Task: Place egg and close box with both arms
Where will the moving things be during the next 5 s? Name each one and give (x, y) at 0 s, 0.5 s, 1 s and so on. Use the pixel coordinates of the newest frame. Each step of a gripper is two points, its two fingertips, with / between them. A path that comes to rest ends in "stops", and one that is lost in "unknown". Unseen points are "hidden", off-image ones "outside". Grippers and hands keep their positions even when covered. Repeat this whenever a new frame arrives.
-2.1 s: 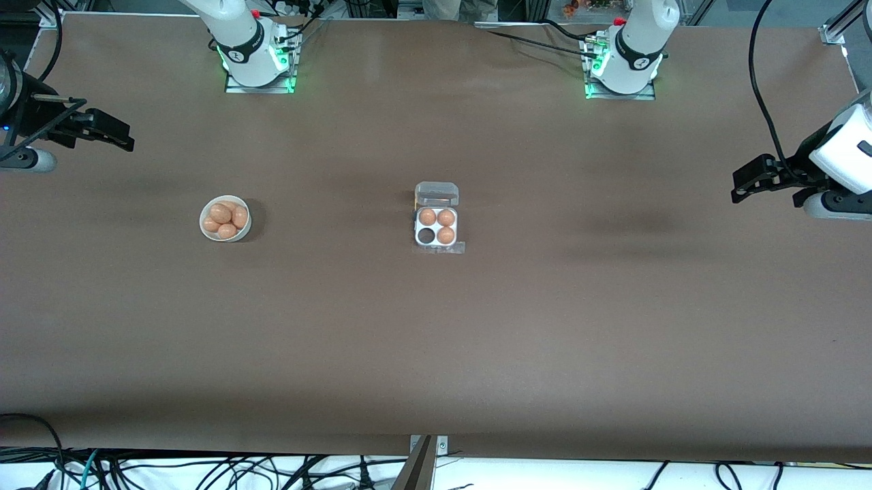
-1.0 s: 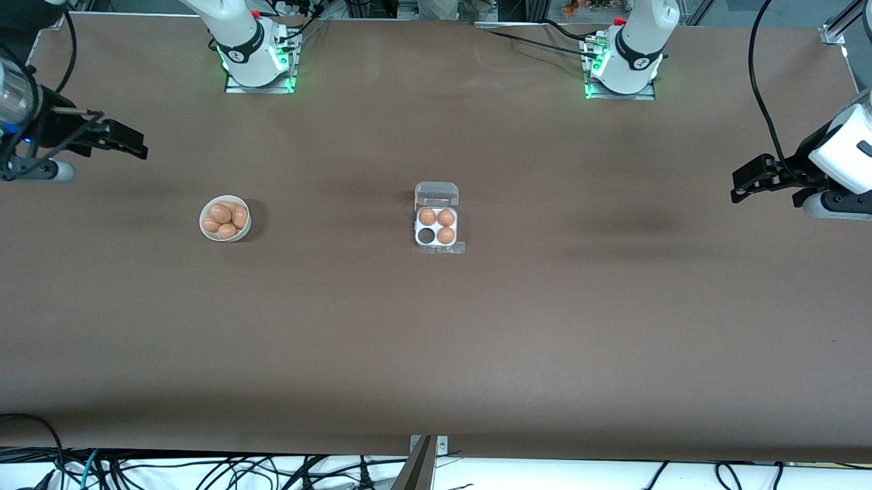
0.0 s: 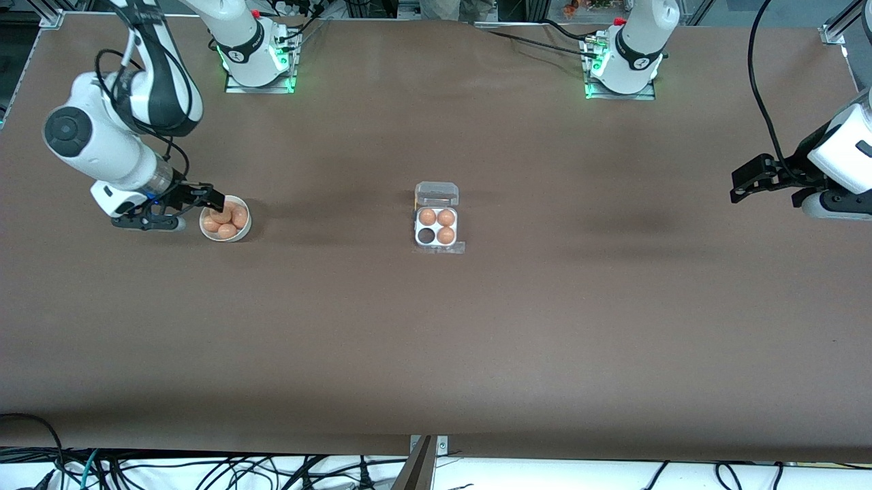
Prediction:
brown egg: (221, 214) (221, 214) (221, 214) (215, 212) (204, 209) (174, 197) (135, 174) (231, 196) (327, 216) hidden hidden
robot's right gripper: (181, 207)/(219, 209) (195, 218)/(231, 220) (201, 216)/(236, 217) (212, 218)/(229, 219) (210, 219)/(227, 220) (164, 201)/(185, 202) (101, 167)/(127, 169) (224, 202)/(247, 205) (338, 227)/(359, 228) (394, 230)/(413, 231) (410, 234)/(428, 236)

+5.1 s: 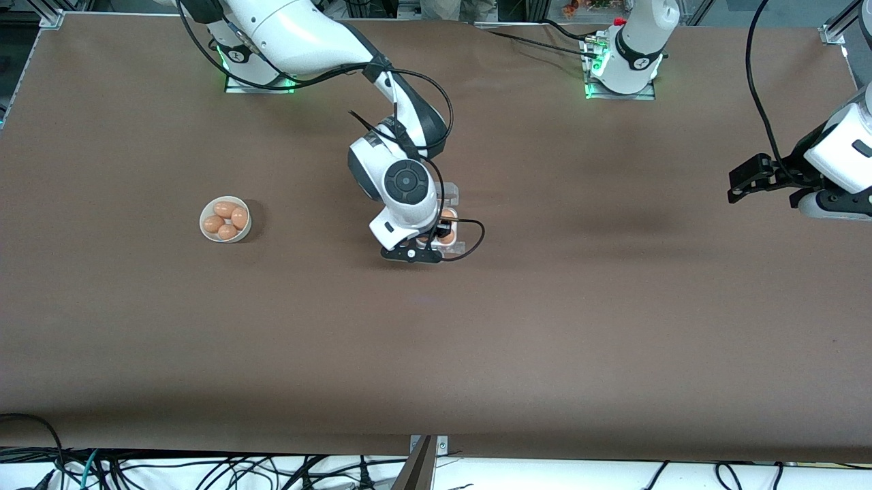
clear plastic egg box lid: (436, 195) (436, 195) (436, 195) (436, 195) (436, 195) (436, 200) (436, 210) (436, 221) stops
robot's left gripper: (732, 197)/(789, 201) (723, 199)/(779, 203) (664, 198)/(716, 202) (553, 175)/(577, 175) (480, 163)/(485, 163) (453, 160)/(455, 160) (437, 175)/(439, 175) (441, 212)/(446, 211) (544, 233)/(567, 228) (647, 260)/(699, 254) (738, 263)/(794, 260)
robot's right gripper: (413, 234)/(431, 236) (413, 233)/(437, 237) (403, 234)/(439, 240) (319, 231)/(360, 237) (182, 197)/(229, 200) (102, 177)/(151, 180) (84, 164)/(133, 167) (77, 163)/(123, 165) (75, 163)/(122, 164) stops

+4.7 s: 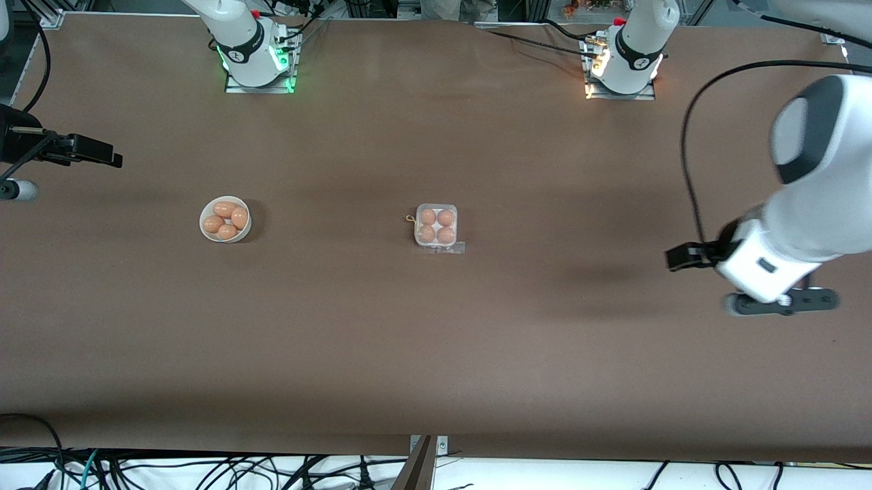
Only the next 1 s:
robot's left gripper: (676, 264)/(730, 261) (745, 256)/(803, 253) (730, 227)/(786, 225)

